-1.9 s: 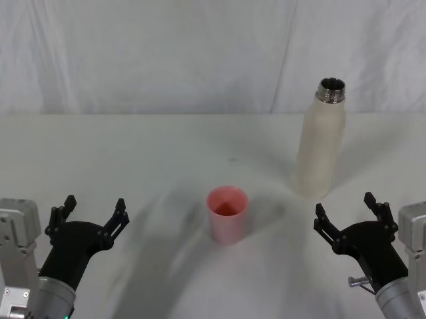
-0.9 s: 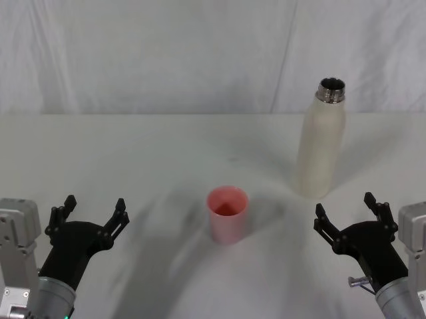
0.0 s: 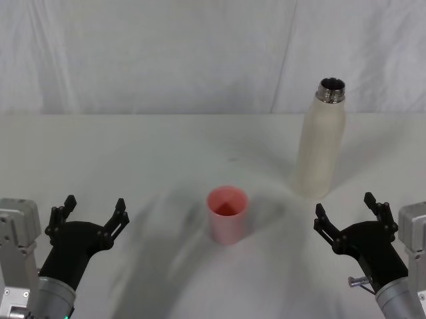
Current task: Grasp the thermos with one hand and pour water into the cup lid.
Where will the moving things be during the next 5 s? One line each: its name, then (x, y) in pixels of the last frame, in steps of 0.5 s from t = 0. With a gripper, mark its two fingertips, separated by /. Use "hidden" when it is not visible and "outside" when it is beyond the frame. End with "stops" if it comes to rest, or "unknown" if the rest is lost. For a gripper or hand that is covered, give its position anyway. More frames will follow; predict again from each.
robot's right gripper: (319, 203)/(365, 194) (319, 203)/(365, 194) (319, 203)/(365, 194) (323, 199)/(367, 192) (329, 181)/(371, 175) (326, 164)/(366, 156) (320, 166)/(358, 158) (311, 169)/(349, 160) (308, 174)/(345, 165) (305, 162)/(341, 153) (301, 149)/(337, 141)

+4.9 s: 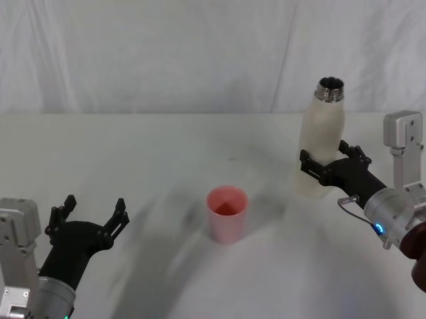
cream thermos bottle: (320, 140) (319, 139) (319, 139) (319, 139) (319, 139) (324, 130) (329, 121) (344, 112) (353, 116) (331, 145) (311, 156)
robot's right gripper: (301, 150)/(338, 142) (297, 146)/(333, 139) (294, 145)/(330, 138) (296, 145)/(330, 138) (296, 145)/(330, 138) (296, 145)/(330, 138) (303, 130)/(338, 123) (321, 120)/(360, 107) (334, 133)/(374, 110) (318, 166)/(354, 136) (297, 178)/(326, 143)

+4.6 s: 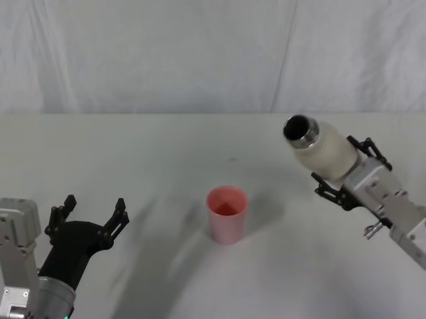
cream thermos bottle: (325, 152) (308, 157) (296, 155) (294, 145) (283, 142) (288, 148) (293, 154) (291, 158) (286, 157) (282, 157) (282, 157)
robot's right gripper: (314, 171)/(348, 139) (294, 178)/(322, 143) (292, 172)/(316, 136) (289, 161)/(313, 125) (277, 157)/(298, 120) (279, 161)/(298, 123) (287, 168)/(303, 131) (285, 171)/(299, 134) (280, 170)/(293, 133) (276, 170)/(287, 133) (275, 172)/(285, 136)

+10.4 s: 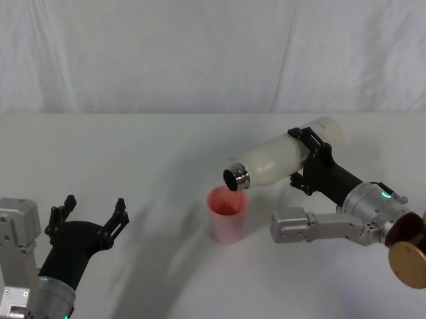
cream thermos bottle: (287, 154) (286, 152) (286, 152) (286, 152) (287, 153) (287, 152) (286, 151) (288, 137) (304, 123) (326, 112) (339, 112)
robot's right gripper: (282, 165)/(289, 131) (282, 164)/(289, 129) (281, 164)/(288, 129) (282, 164)/(289, 130) (282, 165)/(289, 130) (283, 165)/(290, 130) (280, 164)/(290, 128) (278, 151)/(299, 114) (287, 138)/(319, 105) (306, 127)/(343, 102) (325, 121)/(363, 104)

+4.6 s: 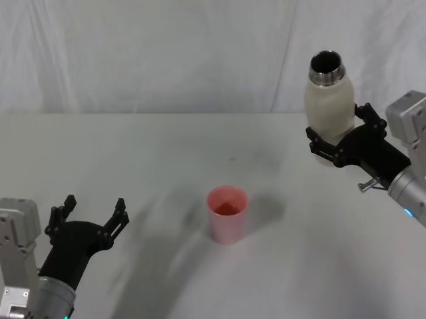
cream thermos bottle: (330, 110) (341, 113) (351, 116) (358, 119) (348, 125) (333, 135) (326, 139) (328, 137) stops
robot's right gripper: (308, 126)/(345, 102) (329, 121)/(368, 106) (335, 127)/(373, 116) (333, 127)/(370, 119) (322, 135)/(357, 125) (308, 147)/(341, 135) (301, 152)/(332, 140) (308, 145)/(341, 137) (308, 140)/(342, 134) stops

